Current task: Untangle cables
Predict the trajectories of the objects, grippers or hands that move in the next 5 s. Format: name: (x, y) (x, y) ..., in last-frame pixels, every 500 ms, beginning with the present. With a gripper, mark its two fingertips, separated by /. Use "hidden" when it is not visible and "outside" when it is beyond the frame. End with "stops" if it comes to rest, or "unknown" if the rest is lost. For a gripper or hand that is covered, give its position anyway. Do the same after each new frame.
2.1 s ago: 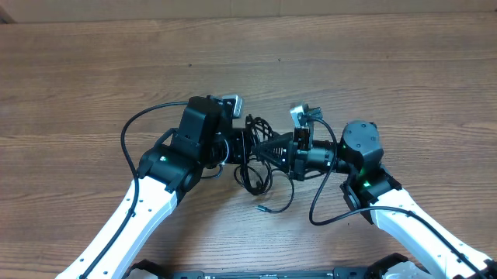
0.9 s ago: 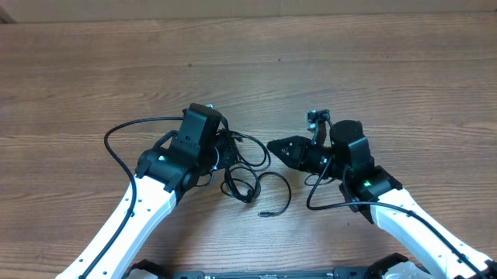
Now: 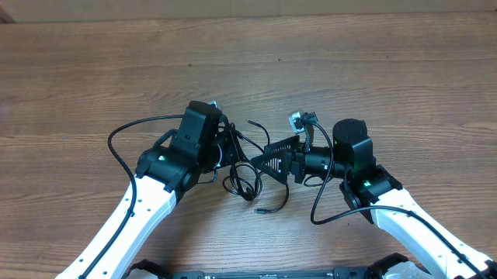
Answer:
tangled black cable bundle: (249, 169) (258, 173) (262, 177) (265, 180) (264, 180) (254, 180) (249, 175) (239, 167) (230, 160) (222, 154) (222, 158)
robot's left gripper: (237, 146)/(238, 146) (248, 149)/(249, 149) (256, 154)/(256, 154) (264, 159)/(265, 158) (254, 160)/(254, 160) (220, 171)/(220, 170) (206, 172)/(206, 172) (207, 172)/(207, 172) (209, 161)/(209, 161) (198, 132)/(199, 131) (198, 132)/(198, 132)
robot's right gripper: (254, 160)/(265, 148) (253, 164)/(264, 148) (256, 157)/(267, 143) (265, 148)/(273, 141) (267, 145)/(267, 145) (266, 142)/(266, 142) (269, 137)/(269, 137) (284, 145)/(287, 145) (281, 152)/(295, 154) (264, 165)/(283, 164) (259, 176)/(268, 162)

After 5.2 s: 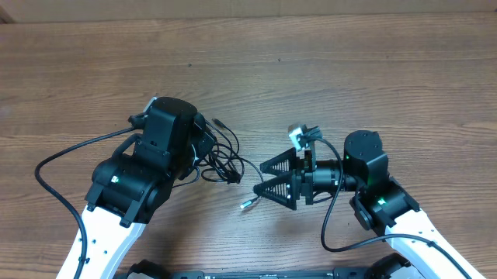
tangled black cable bundle: (222, 160) (213, 180) (213, 191) (215, 192) (216, 193) (217, 194) (218, 196) (217, 201) (217, 206) stops
robot's left gripper: (204, 134)/(204, 134) (195, 156)/(195, 155) (200, 168)/(200, 168) (201, 167)/(201, 167) (202, 168)/(203, 167) (204, 169)/(204, 169) (202, 171)/(207, 167) (193, 176)/(209, 160) (162, 181)/(206, 169) (159, 180)/(204, 171) (181, 188)/(221, 179)
robot's right gripper: (255, 188)/(260, 167) (231, 219)/(236, 186) (228, 220)/(237, 188) (230, 221)/(235, 193) (224, 224)/(227, 202) (224, 217)/(224, 213) (224, 215)/(224, 215) (223, 214)/(223, 213) stops

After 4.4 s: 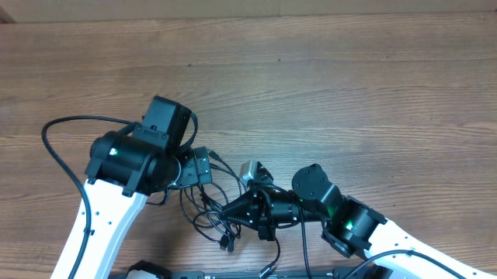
tangled black cable bundle: (217, 207) (217, 208) (217, 207) (218, 204) (215, 201) (211, 199) (210, 194) (210, 188) (209, 183) stops
robot's left gripper: (158, 181)/(203, 171) (174, 186)/(216, 177) (207, 185)/(213, 184) (210, 179)/(210, 179) (197, 176)/(197, 176) (192, 177)/(192, 177) (190, 176)/(190, 176) (190, 171)/(190, 171) (194, 161)/(194, 161) (204, 158)/(204, 158) (205, 159)/(205, 159)
robot's right gripper: (221, 212)/(221, 212) (222, 212)/(222, 212) (221, 211)/(221, 211) (220, 210)/(220, 210) (218, 208)/(218, 208) (217, 197)/(217, 197) (230, 165)/(230, 165) (241, 179)/(241, 179) (252, 208)/(259, 204) (245, 211)/(256, 195) (232, 216)/(246, 191)

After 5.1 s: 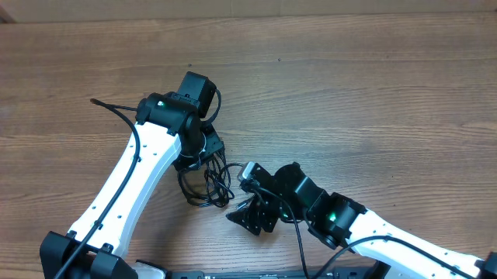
robot's left gripper: (205, 159)/(206, 159) (205, 159)/(206, 159) (205, 159)/(206, 158) (205, 159)/(206, 159) (205, 160)/(206, 159) (204, 160)/(207, 159) (204, 161)/(206, 160) (199, 165)/(203, 164) (191, 166)/(197, 164) (193, 161)/(200, 158) (194, 159)/(201, 157)
robot's right gripper: (229, 214)/(243, 188) (222, 211)/(234, 184) (216, 206)/(227, 181) (216, 201)/(224, 183) (215, 203)/(225, 180) (216, 199)/(223, 183) (219, 194)/(219, 192) (216, 192)/(216, 192) (242, 176)/(242, 176) (234, 207)/(234, 207) (217, 241)/(233, 211)

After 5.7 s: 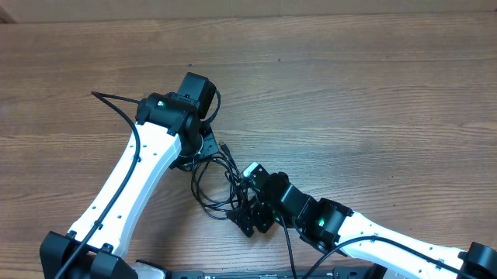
tangled black cable bundle: (219, 185) (218, 185) (217, 186) (217, 187) (222, 187) (227, 188) (230, 188) (230, 189) (230, 193) (230, 194) (223, 191)
robot's left gripper: (194, 160)/(202, 157) (194, 159)/(202, 156) (194, 159)/(202, 156) (193, 160)/(202, 157) (195, 168)/(234, 158) (202, 174)/(241, 165) (194, 169)/(230, 155) (212, 163)/(247, 148) (226, 175)/(251, 166) (239, 171)/(240, 171) (226, 175)/(226, 175)
robot's right gripper: (230, 213)/(255, 186) (230, 206)/(249, 184) (229, 199)/(241, 184) (235, 191)/(235, 191) (238, 183)/(238, 183) (239, 183)/(239, 183) (239, 183)/(239, 183) (237, 182)/(237, 182) (237, 181)/(237, 181) (237, 181)/(237, 181) (234, 187)/(234, 187)

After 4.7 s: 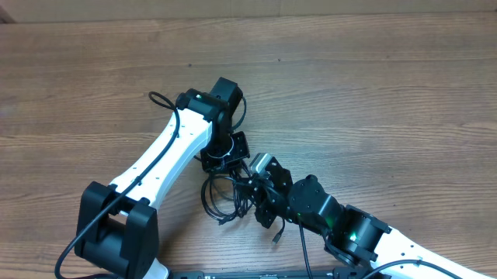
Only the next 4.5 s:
tangled black cable bundle: (231, 194) (218, 190) (211, 191) (198, 189) (202, 191) (214, 195) (219, 197) (221, 198) (223, 199) (227, 200)
robot's left gripper: (238, 172)/(239, 172) (217, 166)/(218, 166) (204, 164)/(204, 164) (180, 170)/(180, 170) (185, 170)/(186, 170) (210, 175)/(210, 175) (221, 179)/(222, 179) (224, 180)/(224, 180) (226, 179)/(227, 179) (229, 180)/(229, 180)
robot's right gripper: (237, 181)/(237, 181) (231, 195)/(231, 195) (241, 209)/(241, 209) (273, 220)/(273, 220) (246, 225)/(274, 202) (230, 239)/(244, 201) (233, 213)/(243, 191) (234, 201)/(246, 180) (237, 196)/(247, 179) (233, 192)/(246, 172)

